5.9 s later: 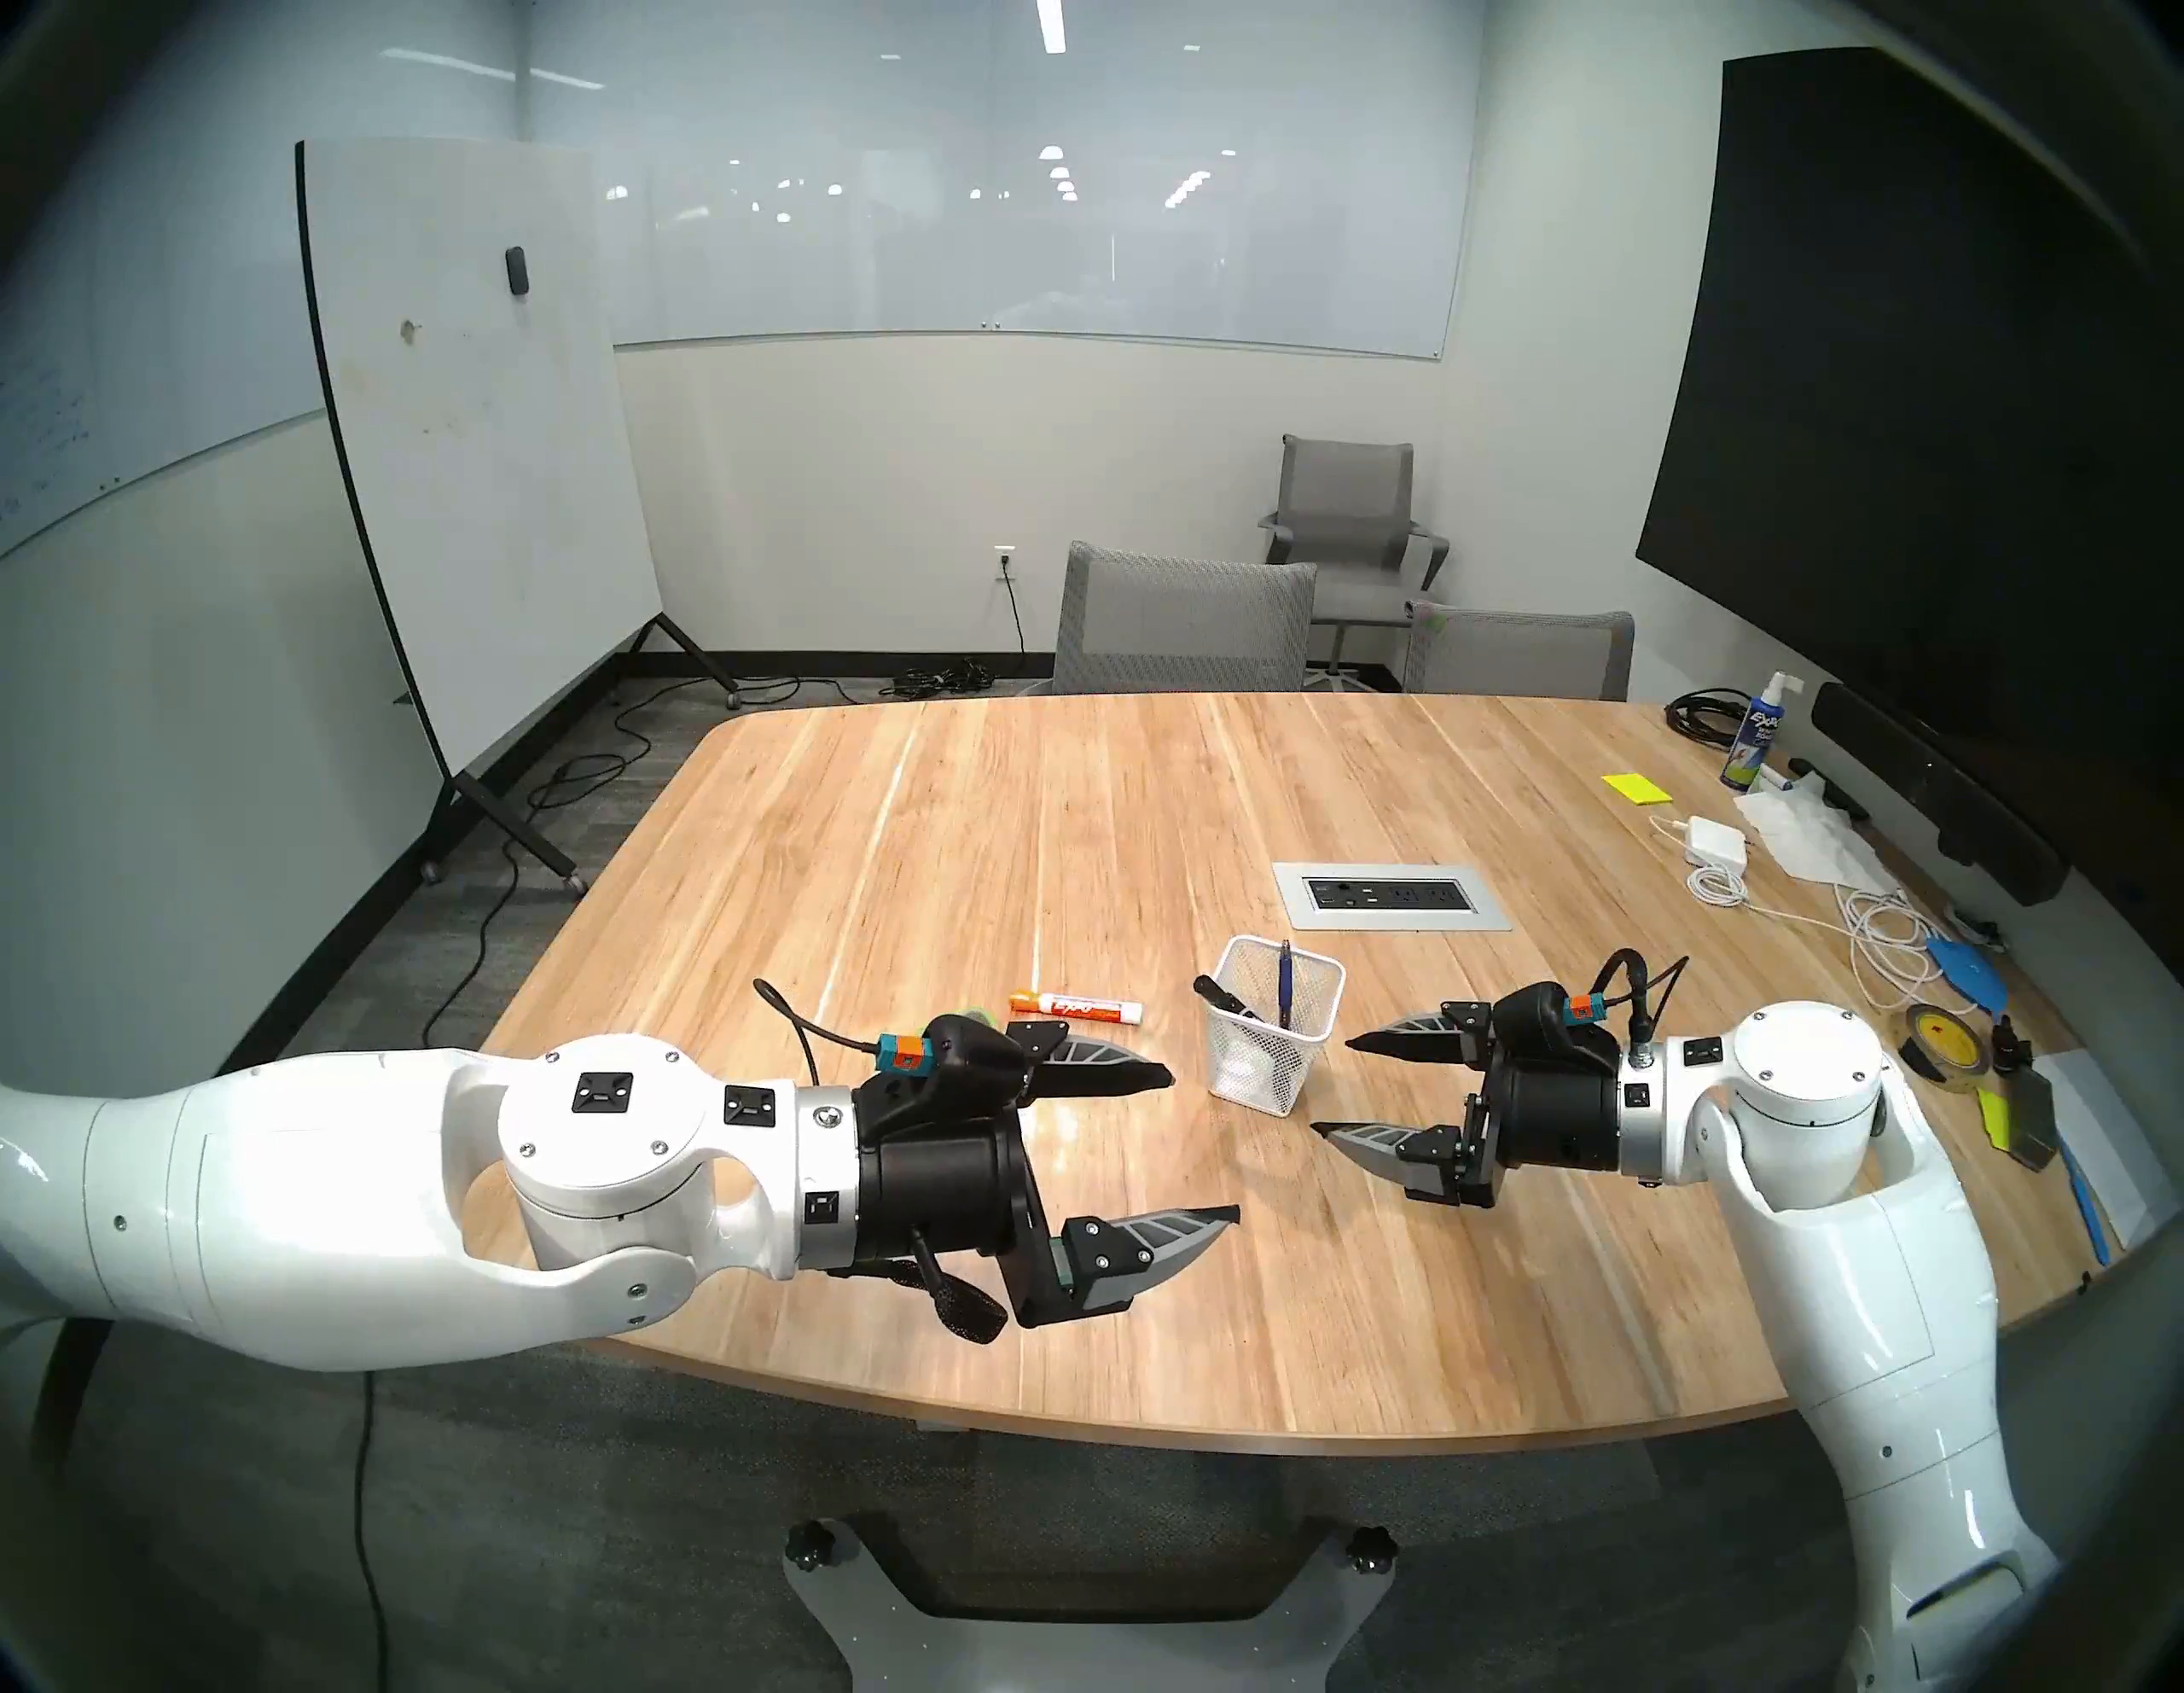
robot's left gripper: (1175, 1078)/(1234, 1202) (1082, 1093)/(1132, 1212) (1001, 1067)/(1042, 1160) (1007, 1035)/(1053, 1103) (1005, 1045)/(1061, 1104) (973, 1050)/(1035, 1100) (931, 1052)/(995, 1091) (934, 1037)/(998, 1069) (972, 1039)/(1036, 1067) (973, 1053)/(1037, 1082) (949, 1053)/(1013, 1081)

